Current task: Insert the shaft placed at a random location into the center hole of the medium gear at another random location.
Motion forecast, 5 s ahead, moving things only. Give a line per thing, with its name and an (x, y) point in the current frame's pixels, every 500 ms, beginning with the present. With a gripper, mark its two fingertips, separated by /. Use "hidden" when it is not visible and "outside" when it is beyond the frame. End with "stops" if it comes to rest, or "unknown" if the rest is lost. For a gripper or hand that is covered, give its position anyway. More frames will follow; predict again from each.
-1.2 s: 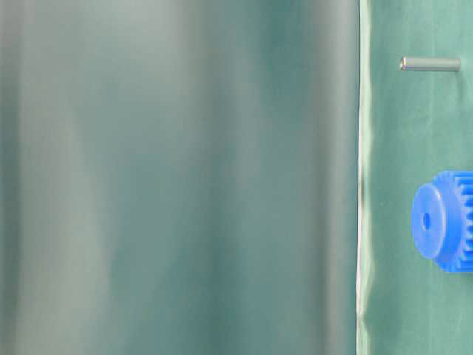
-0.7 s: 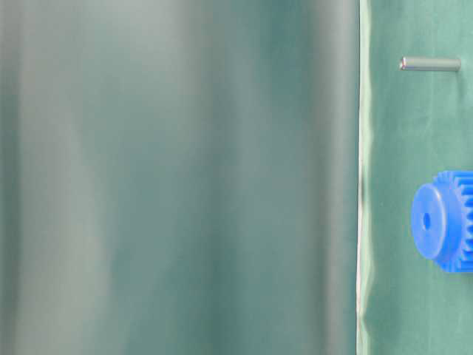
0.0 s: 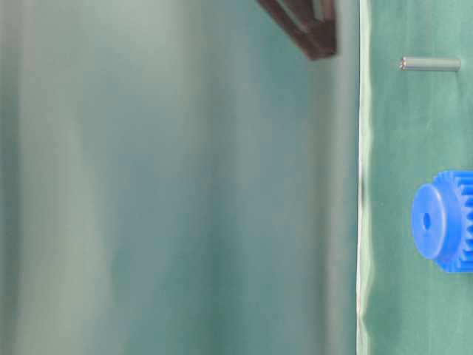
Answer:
silver metal shaft: (430, 64) (430, 64) (430, 64) (430, 64) (364, 69) (357, 67) (363, 125) (368, 177) (375, 221) hidden hidden
black robot gripper: (330, 54)/(315, 58) (417, 78)/(392, 72) (426, 81)/(405, 76) (418, 79)/(410, 78) (350, 83)/(345, 82) (345, 82)/(339, 81) (348, 140)/(343, 138) (353, 194)/(348, 191) (359, 240)/(354, 235) (387, 239)/(381, 235) (423, 239)/(416, 235)

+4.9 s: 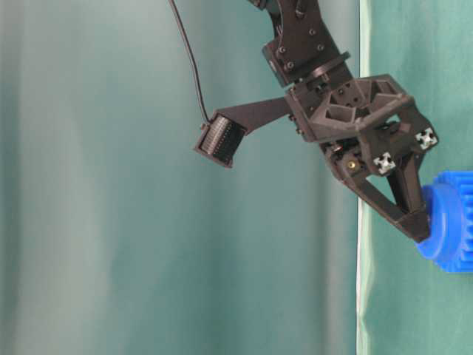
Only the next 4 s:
black robot gripper: (423, 239)/(416, 235) (423, 239)/(416, 235) (433, 245)/(408, 231) (398, 248)/(369, 230) (346, 243)/(323, 224) (329, 197)/(309, 183) (291, 84)/(283, 83) (264, 22)/(274, 2) (259, 12)/(268, 0)

